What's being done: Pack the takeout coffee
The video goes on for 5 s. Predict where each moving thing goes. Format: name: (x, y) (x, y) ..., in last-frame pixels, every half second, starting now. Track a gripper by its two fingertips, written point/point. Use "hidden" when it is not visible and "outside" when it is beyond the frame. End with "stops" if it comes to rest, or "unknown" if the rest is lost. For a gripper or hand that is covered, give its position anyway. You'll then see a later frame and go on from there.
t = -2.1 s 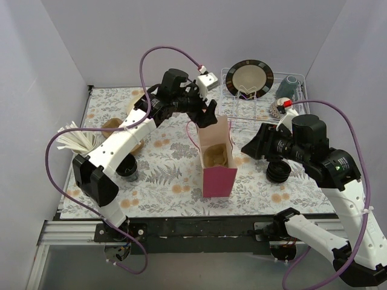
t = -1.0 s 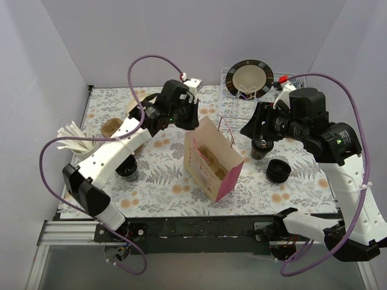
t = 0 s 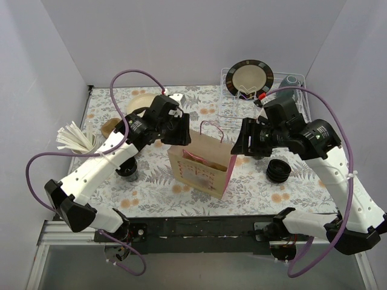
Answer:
paper bag with pink handles: (203, 163) (202, 157) (202, 151) (201, 150) (200, 155) (201, 154) (201, 153) (201, 151) (201, 145) (200, 140) (198, 141)
brown cardboard cup carrier: (203, 167) (201, 160) (199, 152) (197, 149) (197, 149) (197, 150) (197, 151) (197, 149) (197, 143) (196, 138) (194, 138)
robot's left gripper: (180, 139)/(190, 140) (184, 139)/(185, 139) (175, 138)/(176, 138) (173, 151)/(184, 153) (172, 159)/(176, 160) (174, 159)/(175, 159) (174, 152)/(175, 153) (174, 161)/(175, 161) (175, 154)/(176, 155) (179, 139)/(180, 139) (177, 150)/(178, 150)
robot's right gripper: (232, 152)/(244, 153) (234, 152)/(239, 152) (231, 141)/(231, 141) (227, 146)/(227, 146) (228, 153)/(228, 153) (227, 145)/(230, 143) (228, 140)/(237, 137) (227, 149)/(236, 146) (230, 139)/(230, 139) (228, 133)/(228, 133) (226, 142)/(226, 142)

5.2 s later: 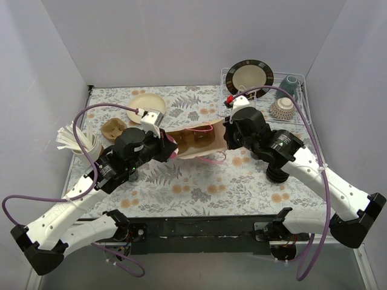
paper bag with pink handles: (198, 141) (198, 149) (199, 149) (198, 152) (198, 156) (201, 156) (203, 155) (203, 155) (205, 154) (207, 153) (205, 156)
brown cardboard cup carrier: (193, 138) (193, 146) (195, 147) (194, 148) hidden (196, 152) (198, 151) (199, 150) hidden (205, 150) (205, 153)
robot's left gripper: (176, 144)/(177, 145) (174, 157)/(175, 158) (176, 154)/(177, 154) (176, 159)/(177, 160) (177, 171)/(178, 171) (177, 165)/(178, 165) (177, 161)/(182, 164) (174, 157)/(180, 158) (179, 149)/(180, 149) stops
robot's right gripper: (225, 136)/(225, 136) (228, 147)/(228, 147) (229, 146)/(229, 146) (229, 149)/(229, 149) (232, 161)/(232, 161) (228, 150)/(234, 147) (249, 110)/(264, 110) (249, 126)/(260, 126) (255, 132)/(272, 132) (254, 131)/(273, 131) (255, 139)/(273, 137)

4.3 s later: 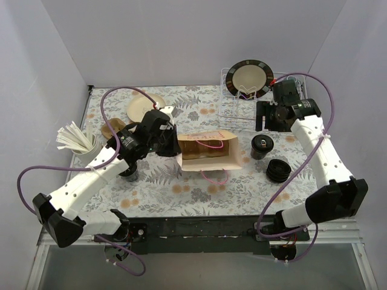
paper bag with pink handles: (209, 151) (206, 154) (205, 158) (206, 160) (206, 160) (207, 161) (208, 159) (208, 147) (208, 136) stops
brown cardboard cup carrier: (204, 148) (205, 151) (207, 155) (208, 157) (209, 157) (209, 158) (210, 157) hidden hidden hidden hidden
dark lidded coffee cup: (262, 147) (262, 147) (262, 147) (262, 147) (262, 147) (263, 143) (256, 124) (240, 115) (230, 117) (234, 106) (226, 105)
robot's left gripper: (180, 150)/(181, 150) (176, 149)/(177, 149) (178, 149)/(179, 149) (179, 148)/(181, 148) (180, 148)/(181, 148) (180, 148)/(181, 148) (182, 144)/(183, 144) (177, 136)/(178, 136) (181, 128)/(190, 125) (172, 136)/(183, 132) (180, 122)/(187, 120)
robot's right gripper: (258, 129)/(277, 130) (254, 138)/(272, 137) (255, 145)/(273, 143) (255, 142)/(273, 140) (255, 142)/(273, 141) (256, 137)/(272, 135) (248, 117)/(265, 113) (243, 119)/(257, 108) (236, 121)/(248, 108) (237, 107)/(252, 95) (224, 107)/(237, 92)

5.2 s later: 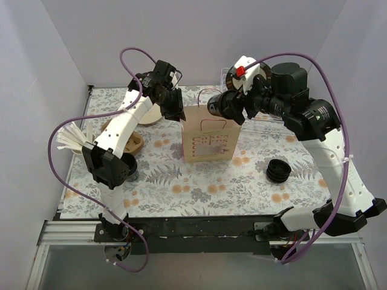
paper bag with pink handles: (210, 134) (212, 139) (215, 135) (214, 143) (210, 150) (208, 152) stops
brown cardboard cup carrier: hidden hidden (212, 140) (211, 144) (208, 151) (206, 153) (205, 152) stops
dark lidded coffee cup: (224, 105) (220, 122) (224, 125) hidden hidden hidden hidden hidden hidden hidden hidden
robot's left gripper: (181, 121)/(185, 120) (188, 123)/(189, 123) (189, 120)/(190, 120) (190, 130)/(191, 130) (185, 139)/(186, 139) (183, 143)/(184, 143) (183, 141)/(184, 142) (181, 141)/(182, 141) (181, 145)/(182, 145) stops
robot's right gripper: (225, 109)/(237, 94) (220, 128)/(230, 109) (227, 132)/(237, 112) (225, 149)/(231, 129) (225, 157)/(228, 138) (219, 157)/(220, 139) (216, 159)/(216, 140) (215, 163)/(214, 145) (212, 159)/(211, 142) (215, 157)/(214, 140) (213, 160)/(210, 143)

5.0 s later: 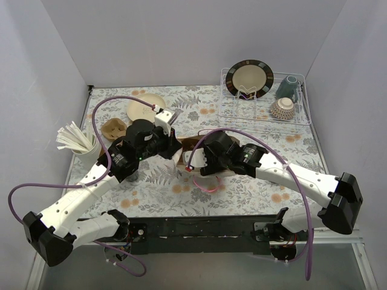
paper bag with pink handles: (207, 155) (204, 148) (205, 147) (204, 145) (203, 142) (202, 140) (204, 140) (205, 142) stops
brown cardboard cup carrier: (204, 151) (203, 145) (203, 144) (202, 142) (201, 140) (200, 138) (201, 139) stops
robot's left gripper: (181, 144)/(182, 145) (177, 138)/(178, 138) (178, 137)/(179, 137) (179, 138)/(180, 139) (180, 139)/(181, 139) (177, 131)/(178, 132) (178, 133)/(179, 134) (179, 135)/(180, 136) (179, 136)/(180, 136) (179, 137)/(180, 138) (178, 140)/(179, 140)
robot's right gripper: (212, 160)/(210, 143) (209, 158)/(207, 141) (214, 154)/(213, 137) (217, 150)/(217, 134) (214, 150)/(214, 134) (213, 148)/(212, 132) (212, 142)/(212, 126) (210, 145)/(208, 129) stops

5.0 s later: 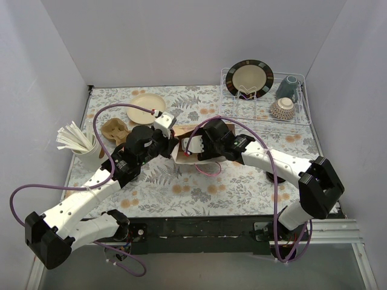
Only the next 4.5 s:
robot's right gripper: (210, 146)/(209, 131) (210, 146)/(209, 131) (209, 146)/(208, 130) (209, 145)/(208, 129) (209, 145)/(208, 126) (210, 146)/(209, 126) (212, 153)/(210, 133) (211, 150)/(209, 129) (210, 143)/(210, 136) (211, 138)/(211, 135)

